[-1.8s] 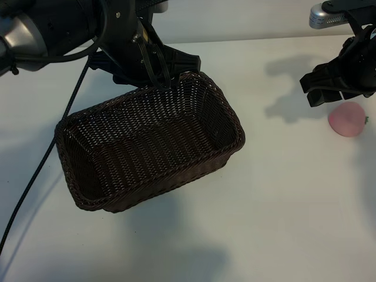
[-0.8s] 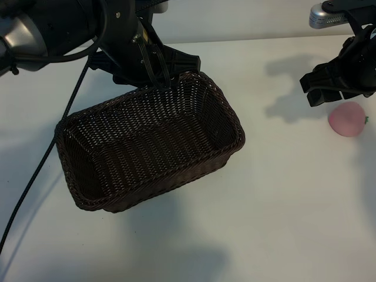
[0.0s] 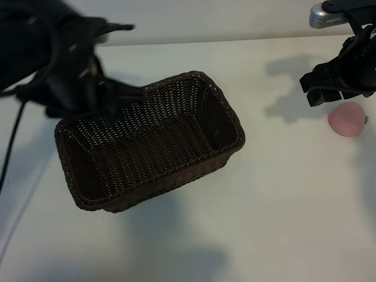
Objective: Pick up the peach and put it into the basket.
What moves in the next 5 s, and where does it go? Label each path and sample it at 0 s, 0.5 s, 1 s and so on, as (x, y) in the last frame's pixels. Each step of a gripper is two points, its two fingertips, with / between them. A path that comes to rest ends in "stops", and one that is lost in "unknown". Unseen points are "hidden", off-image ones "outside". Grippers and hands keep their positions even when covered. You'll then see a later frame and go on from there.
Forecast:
dark brown wicker basket: (150, 141) (150, 141) (150, 141) (151, 140) (154, 140) (157, 140) (160, 140) (178, 125) (194, 108) (204, 101) (211, 105)
robot's left gripper: (80, 116)/(113, 116) (48, 156)/(79, 146) (69, 170)/(97, 160) (76, 174)/(104, 165) (80, 182)/(106, 171) (84, 176)/(102, 168) (81, 155)/(95, 147) (104, 136)/(116, 126) (120, 104)/(132, 96) (136, 102)/(148, 94) (146, 109)/(157, 102)

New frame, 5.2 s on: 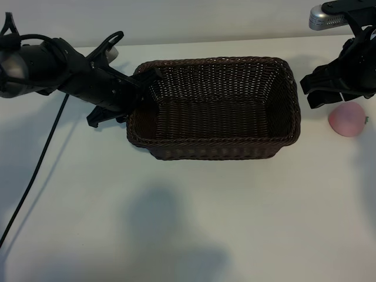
robot's left gripper: (150, 114)/(161, 107) (155, 114)/(167, 106) (142, 105)/(169, 91) (101, 79)/(133, 74) outside/(32, 55) outside outside outside outside stops
robot's right gripper: (313, 104)/(342, 98) (313, 104)/(342, 98) (313, 105)/(342, 98) (313, 105)/(342, 99) (313, 105)/(342, 99) (313, 106)/(342, 99) (314, 109)/(343, 103) (314, 109)/(343, 102) (320, 104)/(348, 96) (340, 110)/(367, 106) (338, 120)/(361, 117)

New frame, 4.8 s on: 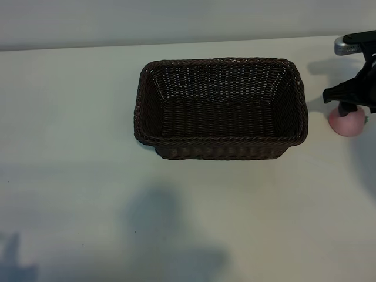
pink peach: (347, 119) (344, 120) (364, 71) (356, 56) (259, 80) (224, 99) (223, 111) (226, 115) (227, 118) stops
robot's right gripper: (343, 116)/(369, 112) (347, 118)/(349, 118) (368, 69)/(371, 68) (356, 51)/(359, 51) (251, 72)/(253, 72) (223, 93)/(225, 92) (217, 106)/(229, 102) (212, 53)/(241, 42) outside outside outside

